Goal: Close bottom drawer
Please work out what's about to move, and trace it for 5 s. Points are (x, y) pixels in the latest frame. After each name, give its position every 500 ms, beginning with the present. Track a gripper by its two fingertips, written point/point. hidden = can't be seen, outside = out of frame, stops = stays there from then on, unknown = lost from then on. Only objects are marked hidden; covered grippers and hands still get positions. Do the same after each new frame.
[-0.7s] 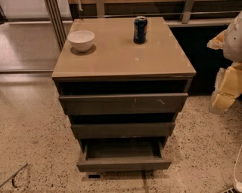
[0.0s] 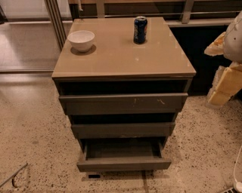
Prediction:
robot gripper: (210, 106)/(205, 53) (194, 120)/(190, 85) (177, 135)/(175, 117) (166, 147)/(164, 141) (165, 155)/(163, 150) (162, 164)/(160, 159) (158, 171)/(156, 168) (156, 176)/(154, 173) (157, 179)/(155, 176) (159, 181)/(157, 178) (157, 183)/(155, 180)

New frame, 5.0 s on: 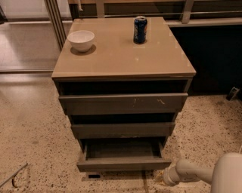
gray drawer: (124, 155) (124, 155) (124, 155) (124, 155) (124, 155) (124, 155) (124, 152) (123, 149) (123, 147) stops
robot gripper: (157, 183)/(155, 180) (156, 181)/(155, 177) (154, 178)/(152, 175) (152, 174)/(152, 171) (152, 171)/(152, 168) (152, 168)/(153, 165) (151, 164)/(152, 161) (150, 159)/(152, 156) (150, 154)/(151, 151) (150, 153)/(151, 150) (151, 157)/(151, 154)

